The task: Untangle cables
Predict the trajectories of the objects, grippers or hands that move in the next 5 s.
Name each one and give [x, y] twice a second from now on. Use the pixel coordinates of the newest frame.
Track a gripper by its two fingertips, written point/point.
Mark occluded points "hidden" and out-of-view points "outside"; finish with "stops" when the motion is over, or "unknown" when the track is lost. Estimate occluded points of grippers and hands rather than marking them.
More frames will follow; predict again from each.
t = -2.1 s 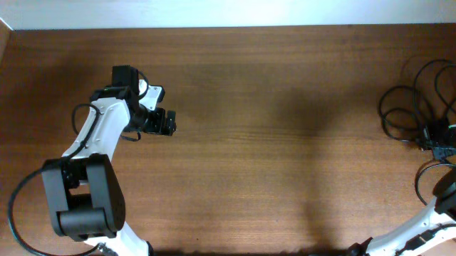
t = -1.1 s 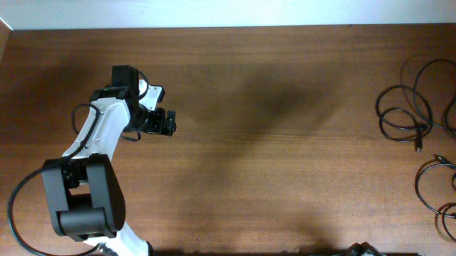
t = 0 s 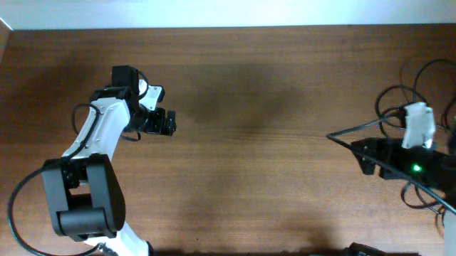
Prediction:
robot's left gripper: [146, 126]/[176, 129] [146, 126]/[176, 129] [146, 126]/[176, 129] [146, 126]/[176, 129] [146, 126]/[176, 129] [133, 97]/[171, 106] [158, 126]/[193, 141] [166, 166]/[197, 180] [171, 161]/[202, 178] [156, 151]/[192, 164] [140, 148]/[177, 157]
robot's right gripper: [353, 146]/[385, 146] [317, 129]/[355, 124] [300, 127]/[343, 119] stops

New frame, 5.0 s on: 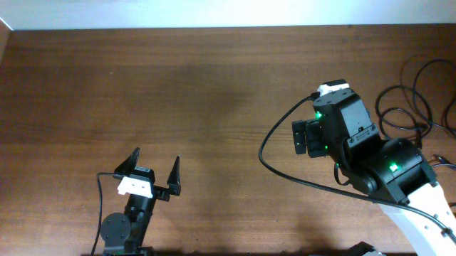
robot's left gripper: [140, 148]/[177, 157] [124, 156]/[162, 155] stops
robot's right gripper: [300, 127]/[343, 119] [300, 127]/[343, 119] [300, 127]/[343, 119] [300, 127]/[343, 119] [300, 127]/[343, 119] [333, 116]/[380, 117] [349, 103]/[392, 109] [340, 122]/[379, 126] [338, 140]/[374, 144] [327, 153]/[365, 152] [325, 156]/[363, 153]

